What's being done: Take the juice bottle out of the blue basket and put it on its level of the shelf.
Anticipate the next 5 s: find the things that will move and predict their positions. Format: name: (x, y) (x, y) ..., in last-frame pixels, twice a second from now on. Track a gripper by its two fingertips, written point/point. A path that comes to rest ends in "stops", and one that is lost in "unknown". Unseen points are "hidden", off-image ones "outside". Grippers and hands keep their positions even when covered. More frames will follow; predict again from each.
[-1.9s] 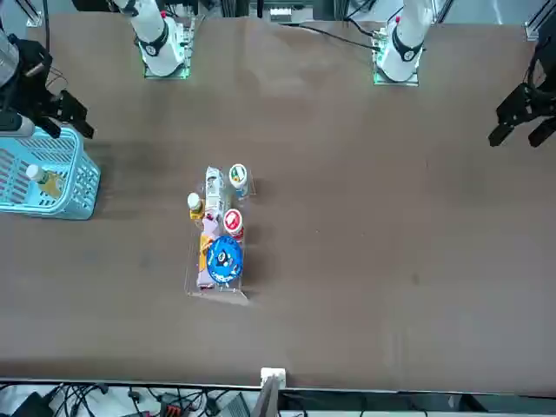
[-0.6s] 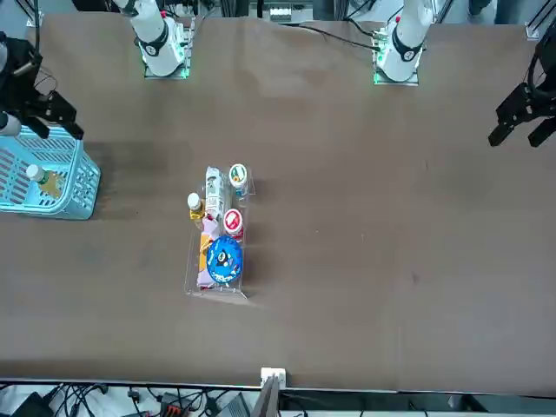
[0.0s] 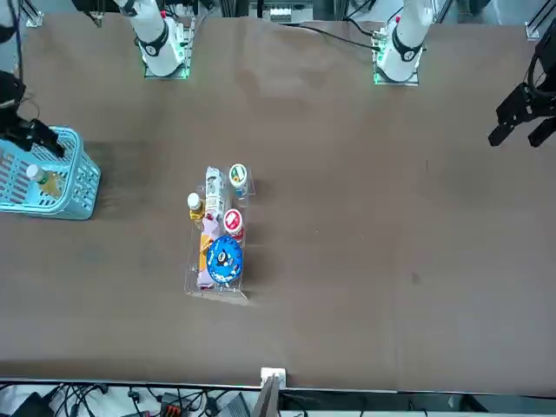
left gripper: (63, 155)/(28, 149) (44, 165)/(10, 162) (39, 169)/(7, 166) (35, 169)/(4, 166) (36, 168)/(6, 165) (38, 174)/(10, 172) (43, 178)/(15, 176) (45, 180)/(19, 178) (48, 180)/(23, 178) (50, 180)/(26, 178) (49, 179)/(32, 180)

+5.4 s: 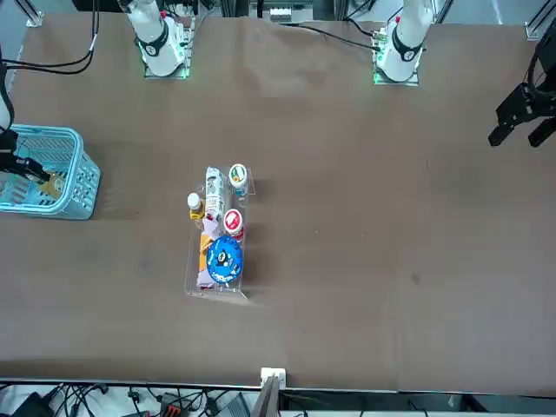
yellow juice bottle with white cap: (48, 182) (48, 182) (43, 183) (34, 179) (24, 174) (27, 174) (66, 185) (97, 194) (117, 209) (132, 224) (140, 236)
left gripper: (49, 179)/(36, 181) (49, 179)/(36, 181) (40, 176)/(27, 179) (29, 169)/(17, 174) (18, 161)/(7, 168) (21, 158)/(10, 168) (63, 168)/(48, 184) (94, 177)/(79, 195) (115, 194)/(99, 213) (131, 207)/(116, 226) (139, 221)/(124, 240)

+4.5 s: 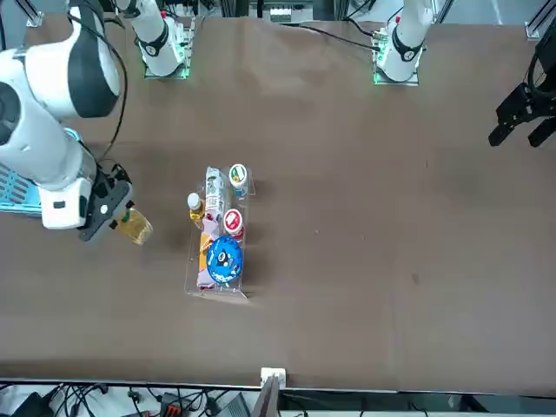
yellow juice bottle with white cap: (132, 224) (140, 236) (161, 242) (182, 248) (187, 249) (190, 249) (192, 248) (194, 248) hidden hidden hidden
left gripper: (131, 207)/(116, 226) (139, 221)/(124, 240) (162, 228)/(149, 247) (184, 236)/(174, 254) (189, 238)/(179, 256) (191, 238)/(183, 255) (192, 237)/(187, 254) (194, 236)/(189, 253) (195, 234)/(190, 257) (196, 232)/(190, 261) (192, 235)/(183, 268)

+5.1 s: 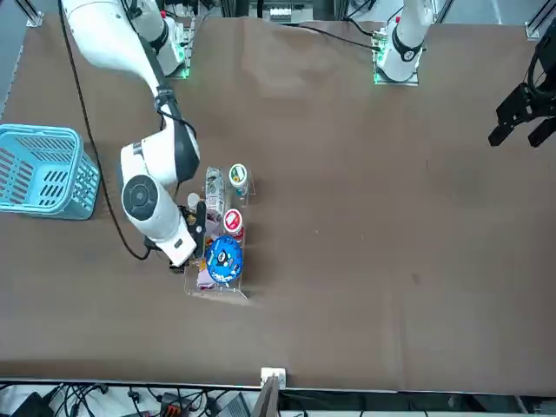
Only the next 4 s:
red and white snack package: hidden hidden hidden hidden hidden hidden (12, 259) (6, 246) (3, 240)
left gripper: (189, 236)/(180, 270) (172, 239)/(159, 274) (160, 229)/(141, 262) (155, 207)/(127, 235) (136, 187)/(107, 206) (118, 168)/(86, 178) (100, 149)/(66, 149) (98, 134)/(64, 132) (97, 127)/(63, 123)

